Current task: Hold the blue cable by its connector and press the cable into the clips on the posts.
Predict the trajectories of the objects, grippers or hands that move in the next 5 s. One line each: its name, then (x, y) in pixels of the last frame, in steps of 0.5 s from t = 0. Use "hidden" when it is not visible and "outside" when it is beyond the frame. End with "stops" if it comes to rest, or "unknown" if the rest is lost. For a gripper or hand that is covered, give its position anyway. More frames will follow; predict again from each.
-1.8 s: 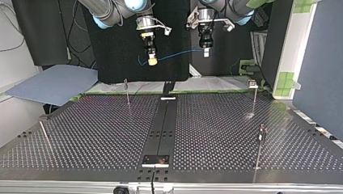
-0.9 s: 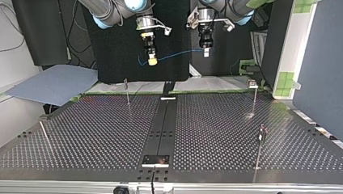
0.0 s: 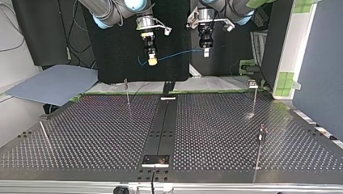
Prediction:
blue cable: (181, 53) (181, 53) (181, 53) (181, 53) (181, 53) (181, 53) (181, 53) (181, 53) (183, 52) (188, 47) (187, 46)
robot's left gripper: (206, 56) (206, 56) (206, 56) (206, 56) (206, 56) (206, 56) (206, 56) (206, 56) (208, 55) (212, 55) (214, 52)
robot's right gripper: (153, 61) (153, 61) (153, 61) (153, 61) (153, 61) (153, 61) (153, 61) (153, 61) (154, 61) (165, 55) (163, 50)

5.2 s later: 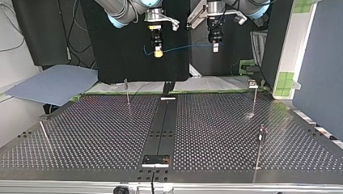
blue cable: (186, 47) (187, 57) (190, 70) (195, 79) (203, 87) (211, 96) (219, 106) (224, 110) (223, 114) (222, 119) (220, 123)
robot's left gripper: (216, 51) (215, 59) (221, 69) (232, 82) (247, 93) (259, 103) (280, 123) (294, 131) (292, 137) (288, 144) (287, 152)
robot's right gripper: (159, 53) (161, 66) (160, 82) (155, 94) (164, 98) (169, 109) (177, 112) (178, 113) (174, 116) (167, 120) (162, 129)

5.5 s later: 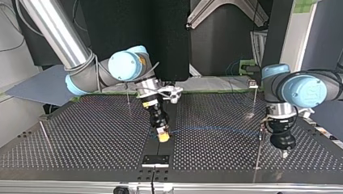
robot's left gripper: (285, 156) (285, 156) (286, 149) (277, 131) (274, 114) (272, 114) (267, 117) (268, 119) (265, 119) (251, 122) (246, 135)
robot's right gripper: (165, 135) (163, 147) (164, 147) (166, 145) (166, 145) stops

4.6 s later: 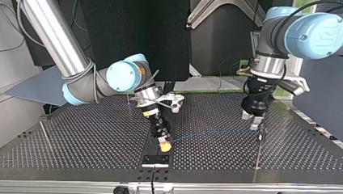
blue cable: (220, 131) (220, 131) (220, 131) (220, 132) (220, 135) (221, 134) (224, 127) (225, 115) (224, 108) (223, 104) (222, 100)
robot's left gripper: (250, 123) (246, 137) (246, 142) (246, 144) (243, 144) (245, 143) (240, 137) (220, 124) (201, 108) (196, 99) (195, 91)
robot's right gripper: (167, 143) (168, 143) (168, 143) (168, 143) (167, 143) (166, 142) (165, 134) (162, 121) (154, 114) (151, 106) (144, 97)

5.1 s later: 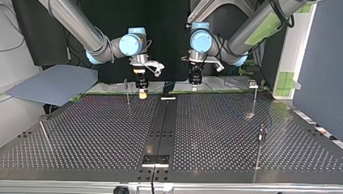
blue cable: (221, 99) (217, 97) (214, 98) (211, 99) (207, 95) (206, 80) (205, 77) (204, 78) (202, 78) (199, 80) (197, 82)
robot's left gripper: (194, 90) (187, 86) (177, 83) (164, 76) (160, 71) (159, 64) (152, 67) (149, 71) (146, 75) (143, 80) (141, 79)
robot's right gripper: (144, 93) (144, 78) (138, 64) (132, 51) (120, 61) (111, 70) (112, 69) (107, 75) (103, 79) (98, 83) (95, 85)

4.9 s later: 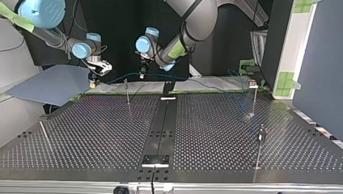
blue cable: (197, 81) (195, 82) (195, 86) (193, 91) (192, 94) (191, 95) (190, 97) (190, 94) (192, 88) (193, 83) (193, 84)
robot's left gripper: (142, 78) (138, 81) (140, 86) (141, 91) (143, 95) (146, 95) (149, 100) (149, 97) (143, 90) (134, 77) (131, 77)
robot's right gripper: (95, 84) (93, 87) (92, 89) (91, 90) (93, 91) (91, 96) (84, 101) (89, 101) (93, 102) (95, 102) (96, 102)

